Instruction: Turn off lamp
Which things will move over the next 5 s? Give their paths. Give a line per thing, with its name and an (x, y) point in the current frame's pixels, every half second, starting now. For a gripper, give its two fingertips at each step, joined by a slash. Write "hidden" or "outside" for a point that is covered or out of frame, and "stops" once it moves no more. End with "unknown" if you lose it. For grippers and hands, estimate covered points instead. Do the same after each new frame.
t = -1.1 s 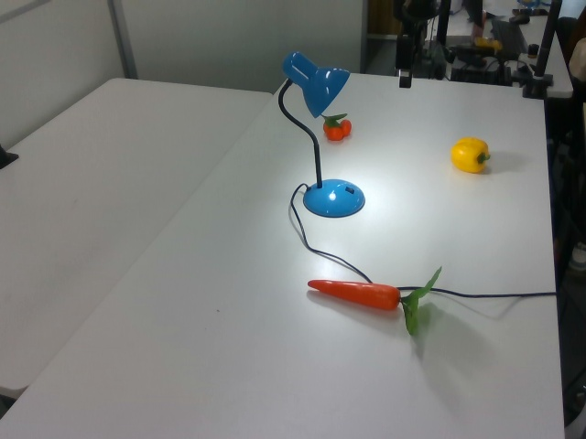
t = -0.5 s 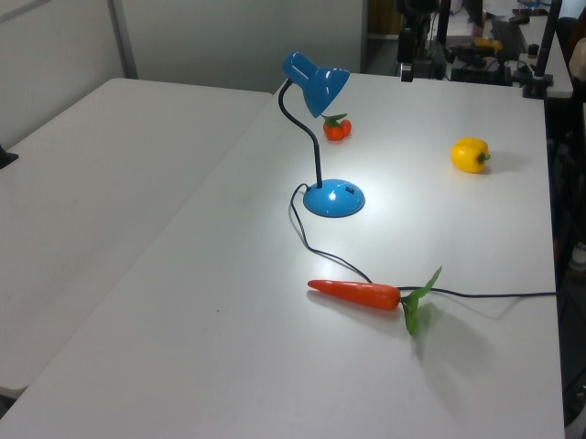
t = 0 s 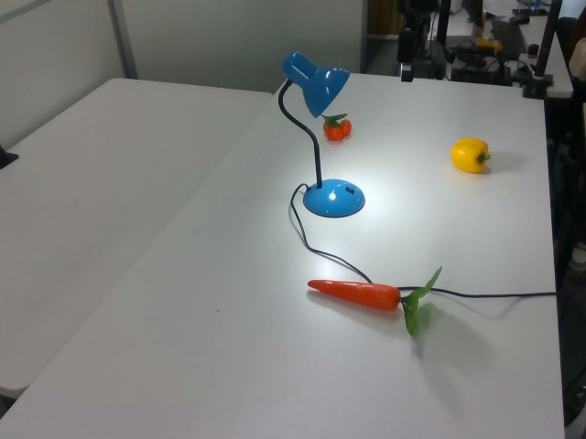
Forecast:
robot gripper: (407, 80)/(407, 78) (410, 79)/(410, 76) (412, 78)/(412, 75) (410, 99)/(410, 97) (401, 131)/(400, 128) (387, 163)/(387, 160) (369, 177)/(369, 174) (358, 185)/(359, 182) (354, 189)/(355, 186) stops

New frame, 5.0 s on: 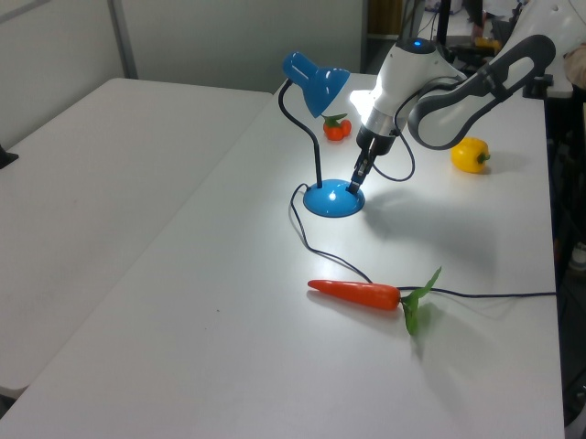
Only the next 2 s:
robot gripper: (353, 192)/(353, 189) (357, 194)/(357, 191) (370, 194)/(370, 191) (387, 159)/(387, 157) (397, 118)/(397, 115)

